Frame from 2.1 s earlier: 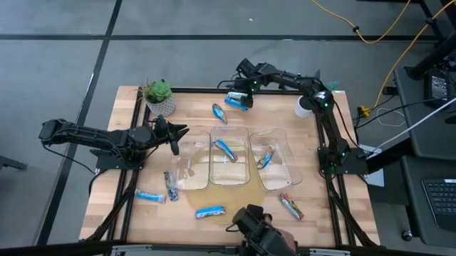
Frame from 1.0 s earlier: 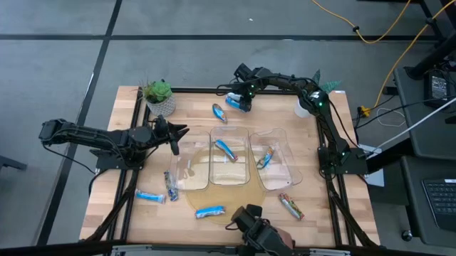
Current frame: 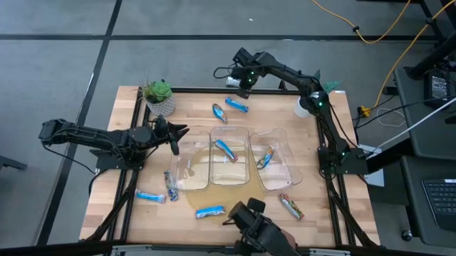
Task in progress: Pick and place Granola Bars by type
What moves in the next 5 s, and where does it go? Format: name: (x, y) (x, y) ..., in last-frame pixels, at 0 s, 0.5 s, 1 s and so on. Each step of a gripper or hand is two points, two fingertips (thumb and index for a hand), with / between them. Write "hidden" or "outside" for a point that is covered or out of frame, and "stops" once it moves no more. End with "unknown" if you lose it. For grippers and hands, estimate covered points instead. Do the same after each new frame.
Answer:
silver granola bar: (237, 83) (237, 81) (236, 84) (236, 88) (253, 99) (280, 111) (276, 117) (275, 122) (276, 127) (276, 132) (275, 142)
robot's left gripper: (188, 126)/(189, 129) (188, 126)/(189, 129) (188, 126)/(189, 129) (188, 126)/(189, 129) (183, 118)/(186, 122) (186, 122)/(188, 125) (191, 142)/(192, 146) (187, 141)/(187, 145) (180, 138)/(180, 142) stops
robot's right gripper: (243, 88)/(243, 87) (242, 88)/(243, 87) (242, 90)/(243, 90) (242, 97)/(242, 96) (260, 110)/(261, 108) (285, 121)/(286, 119) (280, 130)/(280, 129) (281, 126)/(281, 125) (281, 128)/(281, 127) (284, 137)/(284, 136) (277, 152)/(278, 151)

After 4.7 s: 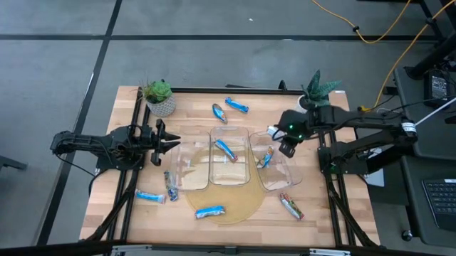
silver granola bar: (276, 134) (274, 148) hidden hidden hidden (276, 168) stops
robot's right gripper: (282, 143)/(282, 142) (278, 157)/(278, 157) (277, 166)/(278, 166) (278, 169)/(279, 168) (275, 173)/(280, 168) (271, 168)/(277, 162) (264, 153)/(269, 147) (262, 127)/(265, 121) (264, 102)/(267, 95) (252, 94)/(254, 87) (244, 100)/(246, 93)

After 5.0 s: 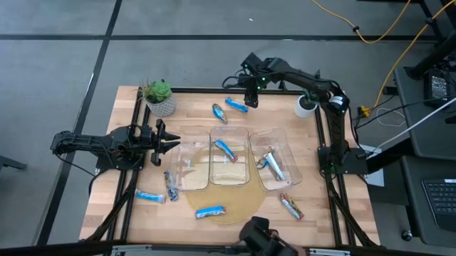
blue granola bar: (237, 105) (237, 105) (237, 105) (237, 105) (236, 104) (233, 98) (227, 90) (221, 95) (210, 101) (194, 107) (186, 106)
human hand: (265, 250)/(274, 234) (256, 242)/(266, 228) (253, 244)/(263, 228) (253, 245)/(263, 229) (253, 245)/(261, 234) (253, 244)/(260, 235) (251, 242)/(259, 233) outside outside outside outside
robot's left gripper: (181, 138)/(180, 142) (181, 138)/(180, 142) (181, 138)/(180, 142) (181, 138)/(180, 142) (181, 138)/(180, 142) (181, 138)/(180, 142) (181, 138)/(180, 142) (179, 135)/(178, 138) (174, 131)/(173, 134) (172, 118)/(172, 126) (177, 104)/(181, 119)
robot's right gripper: (244, 100)/(246, 93) (240, 106)/(242, 95) (238, 110)/(241, 100) (240, 112)/(243, 103) (241, 109)/(242, 106) (239, 103)/(239, 102) (235, 89)/(235, 87) (233, 98)/(233, 96) (217, 110)/(217, 109) (201, 112)/(201, 111) (192, 111)/(192, 109)

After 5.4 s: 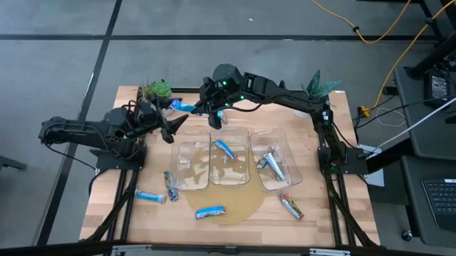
blue granola bar: (185, 107) (185, 108) (185, 110) (189, 116) (189, 130) (187, 146) (188, 156) (188, 161) (189, 163) stops
robot's left gripper: (183, 98)/(188, 114) (190, 103)/(191, 107) (191, 105)/(191, 107) (194, 111)/(194, 112) (195, 128)/(195, 129) (192, 145)/(192, 146) (195, 158)/(195, 159) (194, 163)/(194, 164) (193, 159)/(196, 161) (192, 156)/(200, 163) (200, 153)/(206, 160)
robot's right gripper: (192, 111)/(191, 110) (191, 112)/(191, 110) (191, 112)/(191, 110) (207, 110)/(207, 101) (246, 103)/(247, 95) (252, 102)/(254, 95) (254, 106)/(255, 99) (251, 103)/(251, 95) (251, 110)/(250, 103) (249, 110)/(248, 103) (242, 105)/(242, 98)

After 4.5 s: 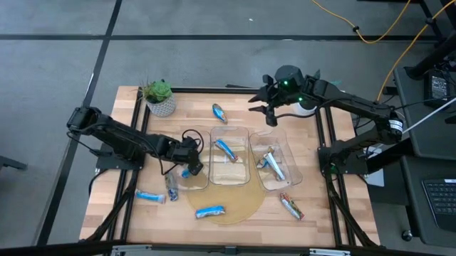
blue and brown granola bar: (219, 113) (219, 113) (219, 113) (219, 113) (219, 113) (219, 113) (219, 113) (222, 110) (214, 104) (214, 95) (220, 92)
human hand: outside outside outside outside (238, 253)/(247, 240) (238, 254)/(247, 242) (237, 255)/(247, 244) (239, 255)/(247, 246) (234, 255)/(242, 248) (237, 255)/(244, 251) outside
robot's left gripper: (192, 156)/(200, 163) (200, 153)/(206, 160) (193, 138)/(199, 144) (187, 126)/(192, 131) (186, 124)/(191, 130) (186, 124)/(191, 130) (185, 122)/(190, 127) (185, 121)/(190, 126) stops
robot's right gripper: (249, 110)/(248, 103) (242, 105)/(242, 98) (234, 102)/(234, 96) (223, 101)/(225, 92) (219, 107)/(223, 97) (220, 116)/(225, 106) (224, 120)/(229, 110) (228, 113)/(229, 110) (222, 106)/(222, 105) (224, 98)/(224, 97) (229, 96)/(229, 95)

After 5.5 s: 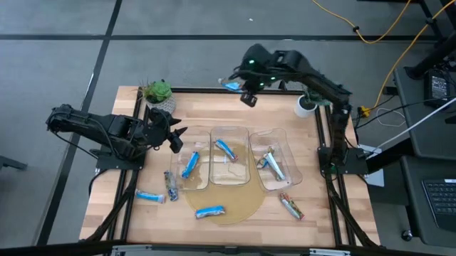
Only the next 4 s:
blue and brown granola bar: (231, 85) (251, 87) (269, 104) (278, 124) (279, 135) (278, 142) (277, 149) (276, 152) (275, 154)
robot's left gripper: (182, 121)/(187, 127) (182, 123)/(187, 131) (182, 123)/(187, 131) (181, 122)/(186, 129) (181, 122)/(186, 130) (183, 123)/(187, 131) (187, 129)/(192, 136) (188, 130)/(194, 136) (190, 131)/(196, 137)
robot's right gripper: (243, 89)/(243, 88) (263, 90)/(263, 90) (282, 110)/(283, 109) (290, 130)/(290, 129) (286, 144)/(286, 144) (284, 150)/(284, 150) (284, 157)/(285, 157) (283, 163)/(284, 163) (279, 166)/(283, 163)

